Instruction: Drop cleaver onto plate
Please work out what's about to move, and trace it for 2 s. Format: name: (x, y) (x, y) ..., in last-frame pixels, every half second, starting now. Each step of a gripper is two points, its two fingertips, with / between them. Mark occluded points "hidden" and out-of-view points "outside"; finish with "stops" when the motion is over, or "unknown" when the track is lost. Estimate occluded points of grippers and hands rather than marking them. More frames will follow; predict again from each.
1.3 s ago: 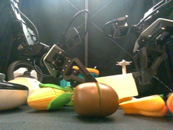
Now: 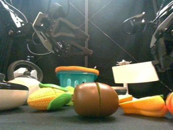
toy cleaver with white blade: (138, 72) (136, 80) (135, 87) (135, 94) (137, 97)
right gripper: (161, 71)/(165, 69) (159, 79)/(162, 76) (156, 86)/(160, 83) (155, 89)/(159, 86) (155, 88)/(160, 83)

